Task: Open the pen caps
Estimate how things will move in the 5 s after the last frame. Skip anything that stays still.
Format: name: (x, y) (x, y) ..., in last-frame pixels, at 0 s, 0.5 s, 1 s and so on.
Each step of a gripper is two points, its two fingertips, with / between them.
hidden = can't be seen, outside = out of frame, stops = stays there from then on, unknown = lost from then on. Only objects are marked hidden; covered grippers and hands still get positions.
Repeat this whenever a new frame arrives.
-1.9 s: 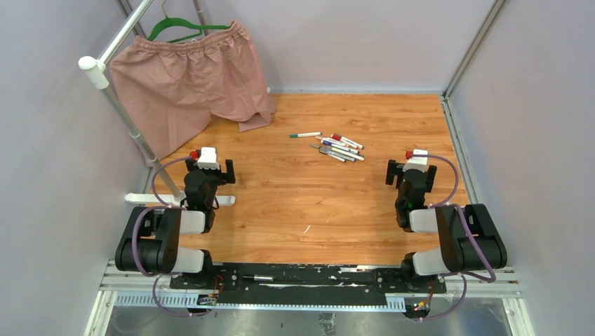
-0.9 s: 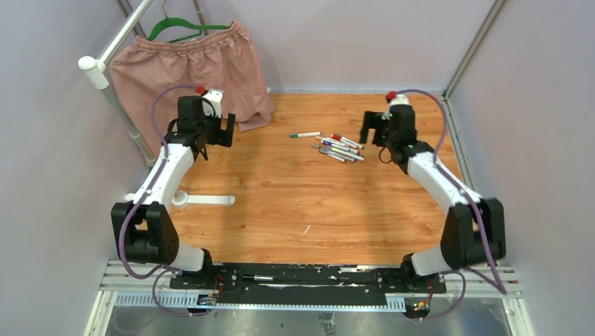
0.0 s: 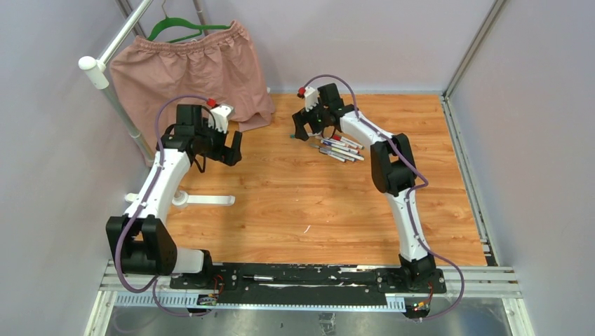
white marker with green tip: (306, 135) (306, 136) (305, 138) (306, 139) (309, 140) (306, 137) (302, 141) (301, 149) (292, 172) (286, 191) (286, 192)
teal green pen cap: (294, 136) (294, 136) (294, 141) (294, 142) (298, 143) (294, 133) (292, 135) (290, 142) (279, 164) (271, 182) hidden
robot's left gripper: (219, 147)/(241, 157) (217, 147)/(240, 157) (216, 147)/(239, 158) (217, 147)/(240, 158) (217, 141)/(240, 152) (218, 141)/(240, 152) (218, 141)/(241, 152) (233, 156)/(249, 176) (257, 166)/(257, 193) (272, 171)/(268, 194) (269, 177)/(268, 183)
robot's right gripper: (296, 136)/(311, 125) (294, 143)/(308, 132) (296, 142)/(304, 135) (298, 144)/(310, 134) (305, 143)/(313, 135) (309, 140)/(311, 138) (304, 144)/(305, 143) (304, 153)/(306, 152) (290, 182)/(292, 180) (287, 193)/(288, 192) (285, 194)/(286, 192)

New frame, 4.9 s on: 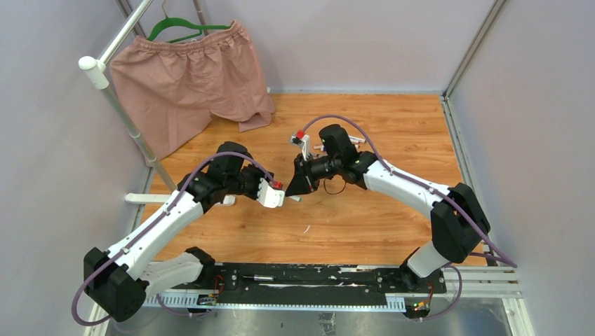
white marker with green tip: (286, 192) hidden hidden hidden hidden (306, 192) hidden (371, 204) stops
robot's left gripper: (269, 175)/(267, 185) (269, 179)/(268, 182) (269, 173)/(266, 190) (270, 178)/(269, 182) (275, 176)/(275, 178) (258, 167)/(257, 169) (261, 175)/(261, 177) (256, 180)/(257, 182) (258, 177)/(263, 188) (260, 146)/(271, 168) (240, 127)/(258, 148)
robot's right gripper: (285, 194)/(286, 193) (279, 193)/(282, 190) (278, 192)/(278, 191) (276, 191)/(277, 190) (284, 190)/(285, 189) (301, 204)/(302, 203) (357, 196)/(359, 196) (370, 199)/(376, 199) (369, 203)/(381, 204) (352, 152)/(375, 154) (341, 123)/(362, 124)

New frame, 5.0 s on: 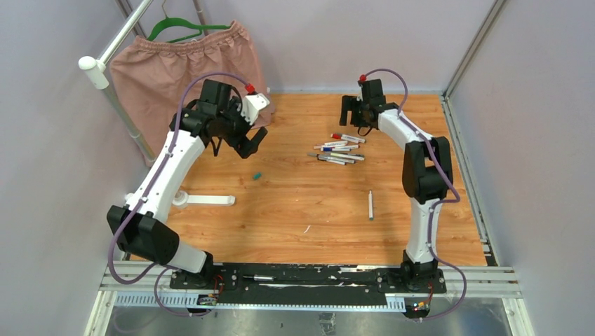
white marker with red tip: (349, 138) (349, 138) (342, 143) (329, 154) hidden (324, 167) (324, 167) (326, 167) (328, 167) (320, 161) (292, 178)
red pen cap: (337, 136) (337, 136) (331, 138) (321, 145) hidden hidden (321, 159) (320, 159) (322, 158) (314, 153) (284, 170)
white marker with dark green tip: (346, 147) (346, 147) (343, 152) (334, 165) (325, 174) stops
white marker with blue cap: (336, 149) (336, 149) (334, 153) (327, 164) (317, 174) (312, 176) stops
white marker with red cap: (345, 148) (345, 148) (342, 153) (333, 166) (324, 179) (322, 184) stops
slim white pen: (330, 146) (330, 146) (326, 146) (319, 151) (312, 159) (308, 161) stops
white marker with olive cap: (348, 156) (348, 156) (346, 161) (335, 176) (321, 186) (312, 190) stops
white marker with grey cap: (331, 160) (331, 160) (329, 162) (320, 172) (309, 181) (301, 185) stops
white marker with grey cap: (339, 159) (339, 159) (337, 162) (328, 175) (315, 187) (307, 191) stops
robot's left gripper: (239, 129)/(257, 149) (238, 141)/(255, 160) (235, 140)/(253, 160) (235, 144)/(252, 164) (234, 145)/(251, 165) (233, 147)/(250, 168) (233, 147)/(250, 168) (233, 147)/(250, 168) (234, 147)/(251, 168) (244, 154)/(252, 181) (264, 164)/(257, 193)
robot's right gripper: (341, 122)/(362, 124) (340, 130)/(357, 133) (334, 141)/(348, 143) (324, 157)/(334, 156) (318, 171)/(324, 170) (317, 181)/(331, 177) (322, 159)/(330, 157) (325, 170)/(332, 168) (329, 168)/(330, 168) (327, 163)/(328, 163) (292, 187)/(292, 187)

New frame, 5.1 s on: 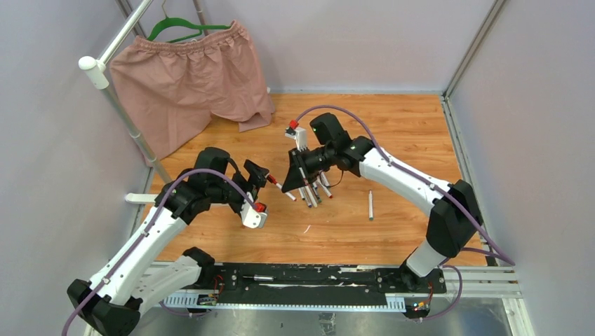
white marker with red tip: (282, 188) (274, 192) (274, 192) (274, 192) (275, 190) (291, 202) (326, 210) (351, 198) (354, 201) (356, 201) (359, 202)
red pen cap: (271, 179) hidden (265, 185) (266, 186) (265, 183) hidden hidden hidden hidden hidden (260, 184)
robot's left gripper: (269, 172)/(259, 196) (269, 172)/(263, 186) (266, 180)/(265, 182) (266, 179)/(264, 182) (265, 176)/(264, 179) (260, 167)/(259, 170) (255, 168)/(255, 171) (252, 192)/(252, 194) (253, 186)/(254, 194) (254, 172)/(257, 187) (248, 160)/(257, 184)
robot's right gripper: (283, 190)/(283, 190) (274, 194)/(274, 194) (273, 195)/(273, 195) (268, 191)/(269, 191) (268, 193)/(268, 193) (286, 206)/(286, 206) (327, 199)/(327, 199) (353, 199)/(354, 198) (353, 196)/(359, 196) (344, 193)/(346, 193) (351, 197)/(355, 196)

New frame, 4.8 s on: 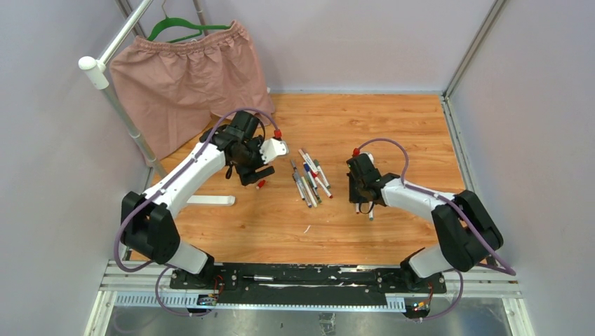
white marker with dark green tip: (324, 176) (324, 176) (324, 176) (325, 175) (325, 160) (295, 179) (284, 188) hidden hidden hidden hidden
dark green pen cap: (316, 162) (316, 162) hidden hidden (320, 147) (284, 169) hidden hidden hidden hidden hidden
robot's left gripper: (249, 162)/(256, 182) (245, 156)/(257, 179) (240, 152)/(254, 175) (239, 151)/(253, 174) (249, 150)/(254, 178) (267, 148)/(261, 178) (269, 164)/(263, 184) (265, 177)/(265, 180) (265, 170)/(264, 174) (266, 168)/(263, 181) (264, 173)/(262, 185)
robot's right gripper: (352, 197)/(354, 197) (329, 169)/(339, 168) (320, 178)/(329, 175) (325, 174)/(326, 174) (328, 162)/(328, 162) (291, 176)/(291, 176) (279, 187)/(279, 187) (276, 182)/(276, 182) (270, 185)/(273, 183) (273, 191)/(273, 190) (273, 190)/(273, 189)

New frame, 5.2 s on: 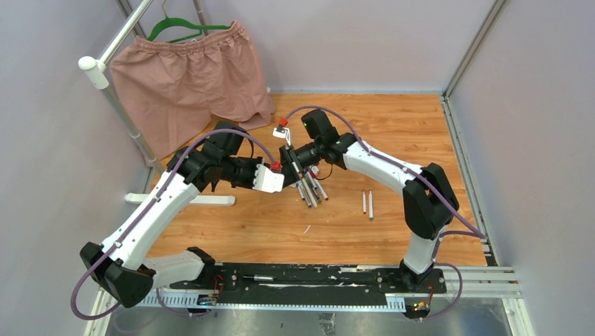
white marker with dark green tip: hidden hidden hidden (313, 192) hidden (354, 203) stops
robot's left gripper: (263, 175)/(262, 179) (263, 174)/(262, 177) (258, 163)/(257, 167) (243, 160)/(243, 164) (255, 187)/(255, 190) (254, 195)/(255, 199) (252, 182)/(255, 201) (246, 153)/(255, 179) (240, 154)/(253, 178) stops
robot's right gripper: (273, 190)/(273, 189) (272, 189)/(273, 188) (286, 192)/(287, 191) (316, 197)/(318, 196) (351, 198)/(354, 197) (351, 201)/(359, 200) (352, 194)/(358, 193) (313, 161)/(321, 158) (309, 156)/(313, 154) (309, 161)/(314, 159) (315, 161)/(315, 161)

